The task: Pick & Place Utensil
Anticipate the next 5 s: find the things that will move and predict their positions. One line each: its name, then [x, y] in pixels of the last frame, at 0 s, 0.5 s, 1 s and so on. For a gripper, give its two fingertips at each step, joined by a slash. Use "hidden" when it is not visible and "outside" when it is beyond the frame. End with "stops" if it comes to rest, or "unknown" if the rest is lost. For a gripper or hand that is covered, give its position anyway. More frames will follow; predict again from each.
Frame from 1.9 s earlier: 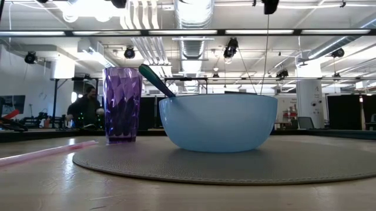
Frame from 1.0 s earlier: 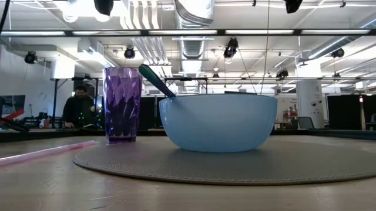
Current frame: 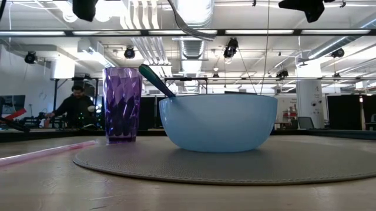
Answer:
silver fork: [187, 21] [187, 32] [188, 44] [188, 55] [189, 67] [193, 82] [194, 92] [194, 102] [194, 111] [192, 114] [189, 115]
robot's left gripper: outside outside [168, 8]/[168, 8] [170, 27]/[170, 27] [173, 39]/[173, 39] [175, 56]/[175, 56] [179, 68]/[179, 68] [182, 77]/[182, 77] [184, 86]/[184, 86] [183, 87]/[183, 87] [174, 90]/[174, 90]
robot's right gripper: outside/[279, 6] outside/[280, 8] [279, 4]/[276, 12] [279, 4]/[276, 13] [279, 4]/[276, 13] [279, 4]/[276, 13] stops

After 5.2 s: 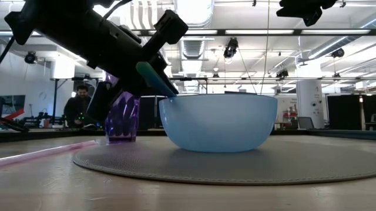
robot's left gripper: [174, 90]/[174, 90] [174, 92]/[174, 92] [171, 95]/[174, 93] [169, 98]/[172, 96] [168, 74]/[171, 72] [161, 41]/[171, 30] outside outside outside outside [78, 28]/[98, 19]
robot's right gripper: [280, 7]/[277, 15] [280, 7]/[277, 15] [280, 7]/[277, 15] [280, 7]/[277, 15] [280, 6]/[277, 15] [279, 6]/[277, 15] [279, 6]/[277, 15] [279, 5]/[277, 16] [279, 5]/[277, 16] [282, 13]/[280, 22] [283, 17]/[281, 25]

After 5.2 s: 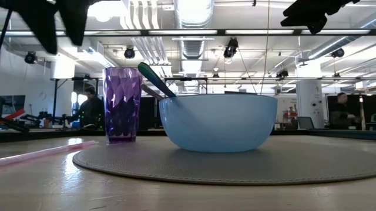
pink straw: [46, 152] [46, 152] [46, 152] [46, 152] [46, 152] [46, 152] [46, 152] [46, 152] [48, 152] [59, 149] [59, 144]
robot's left gripper: [57, 49]/[78, 42] [35, 100]/[60, 93] [31, 121]/[57, 118] [35, 117]/[59, 115] [37, 130]/[61, 128] [36, 139]/[59, 140] [36, 140]/[55, 140] [39, 149]/[57, 149] [38, 152]/[54, 154] [32, 157]/[33, 157] [23, 149]/[23, 149]

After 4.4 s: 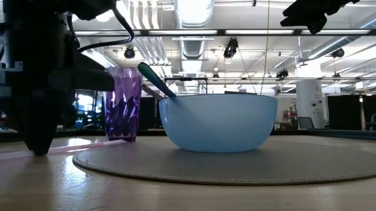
pink straw: [59, 149] [59, 145] [60, 130] [60, 90] [73, 52] [97, 21] [116, 20] [121, 51] [123, 75] [128, 78] [127, 82]
robot's left gripper: [36, 156]/[37, 157] [29, 152]/[29, 152] [23, 129]/[23, 129] [11, 87]/[11, 87] [75, 27]/[75, 27] [117, 1]/[117, 1] outside [123, 35]/[123, 35] [127, 60]/[127, 60] [137, 61]/[137, 61] [131, 69]/[131, 69]

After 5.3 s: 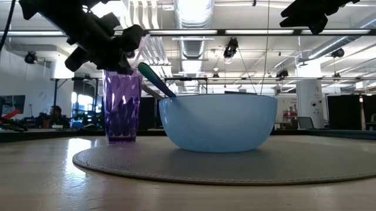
robot's left gripper: [131, 71]/[131, 71] [131, 72]/[131, 71] [128, 72]/[134, 71] [133, 63]/[141, 61] [140, 38]/[147, 35] [127, 7]/outside outside outside [75, 8]/[75, 8] [67, 25]/[67, 25] [66, 28]/[66, 28]
robot's right gripper: [281, 17]/[280, 26] [281, 17]/[280, 26] [281, 17]/[280, 26] [281, 17]/[280, 26] [282, 17]/[280, 25] [286, 1]/[284, 10] outside [307, 3]/[307, 3] [305, 2]/[305, 2] [297, 19]/[297, 19] [301, 27]/[301, 27]

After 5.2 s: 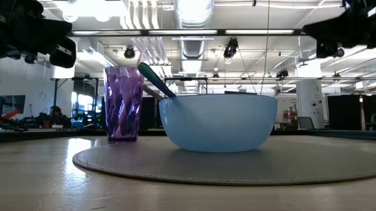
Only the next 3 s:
robot's right gripper: [303, 28]/[303, 28] [302, 46]/[302, 46] stops

